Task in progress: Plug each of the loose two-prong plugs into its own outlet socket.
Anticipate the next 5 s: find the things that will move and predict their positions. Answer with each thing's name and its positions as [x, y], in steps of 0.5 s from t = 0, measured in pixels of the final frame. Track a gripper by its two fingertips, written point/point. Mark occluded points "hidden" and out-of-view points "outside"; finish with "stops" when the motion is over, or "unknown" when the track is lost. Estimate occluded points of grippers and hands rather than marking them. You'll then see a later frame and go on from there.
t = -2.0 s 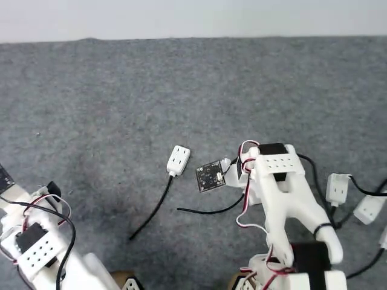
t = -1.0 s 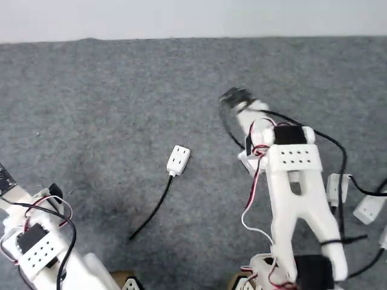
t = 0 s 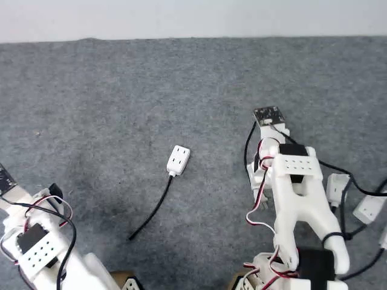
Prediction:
white two-prong plug with black cord: [256, 184] [256, 184] [256, 185] [256, 186] [255, 187] [255, 189] [253, 190] [245, 189] [217, 182] [189, 175] [174, 188]
left gripper: [42, 196]/[48, 192] [42, 196]/[48, 192] [42, 196]/[48, 192] [42, 196]/[48, 192] [42, 196]/[48, 192] [42, 196]/[48, 192] [42, 196]/[48, 192] [51, 195]/[57, 192] [81, 194]/[87, 193] [110, 192]/[116, 194] [130, 198]/[137, 202]
right gripper: [252, 190]/[264, 188] [252, 190]/[264, 187] [252, 191]/[264, 187] [251, 192]/[263, 188] [251, 193]/[262, 188] [251, 196]/[261, 188] [249, 197]/[260, 189] [242, 196]/[253, 188] [215, 189]/[225, 180] [187, 182]/[197, 172] [170, 195]/[179, 184]

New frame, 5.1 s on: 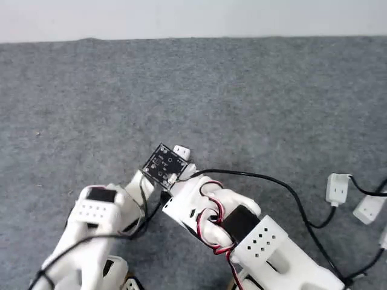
white two-prong plug with black cord: [175, 196] [181, 177] [186, 147] [186, 144] [186, 141] [185, 142] [184, 144] [184, 146] [183, 148] [183, 149] [180, 149]
left gripper: [132, 202]/[138, 206] [119, 204]/[126, 207] [109, 201]/[117, 203] stops
right gripper: [170, 203]/[179, 192] [175, 182]/[187, 174] [180, 150]/[192, 146] [180, 147]/[192, 143] [180, 145]/[192, 140] [179, 145]/[191, 140] [179, 147]/[191, 143] [179, 149]/[191, 145] [177, 150]/[189, 146] [177, 151]/[189, 147] [174, 151]/[186, 146]

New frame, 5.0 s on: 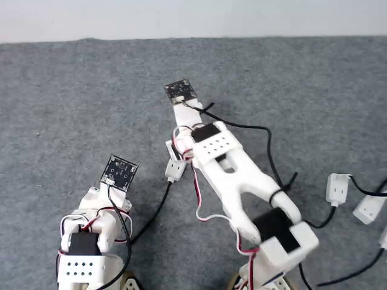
white two-prong plug with black cord: [180, 149] [177, 148] [171, 147] [165, 146] hidden hidden hidden hidden hidden hidden [365, 193]
white outlet socket with black cord: [176, 167] [174, 167] [169, 166] [164, 165] [244, 162] [345, 158] [349, 172] [352, 186] [353, 191] [353, 194] [353, 196]
white socket and plug pair with black cords: [337, 189] [337, 189] [337, 189] [337, 189] hidden hidden hidden hidden hidden hidden [349, 230]
white socket and plug pair with black cords: [370, 207] [370, 207] [370, 207] [370, 207] [370, 207] [370, 207] hidden hidden hidden hidden [380, 216]
left gripper: [111, 202]/[118, 204] [111, 202]/[118, 204] [111, 202]/[118, 204] [111, 202]/[118, 204] [111, 202]/[118, 204] [111, 202]/[118, 204] [111, 202]/[118, 204] [111, 202]/[118, 204] [108, 202]/[116, 204] [105, 201]/[112, 203] [102, 202]/[110, 204]
right gripper: [174, 151]/[186, 146] [171, 151]/[183, 146] [165, 151]/[177, 147] [159, 152]/[171, 148] [242, 149]/[253, 151] [346, 147]/[357, 154] [351, 163]/[361, 171] [356, 179]/[365, 188] [341, 188]/[350, 194] [321, 195]/[329, 199] [302, 202]/[311, 203]

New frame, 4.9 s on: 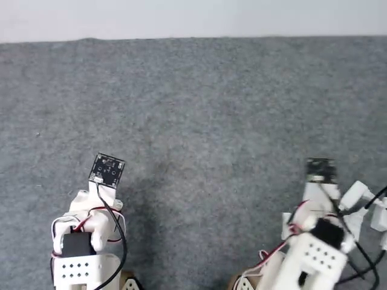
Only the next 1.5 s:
left gripper: [103, 201]/[110, 203] [101, 205]/[108, 206] [100, 208]/[107, 210] [103, 210]/[110, 212]
right gripper: [305, 201]/[313, 202] [293, 206]/[301, 206] [284, 210]/[292, 210] [284, 210]/[292, 210]

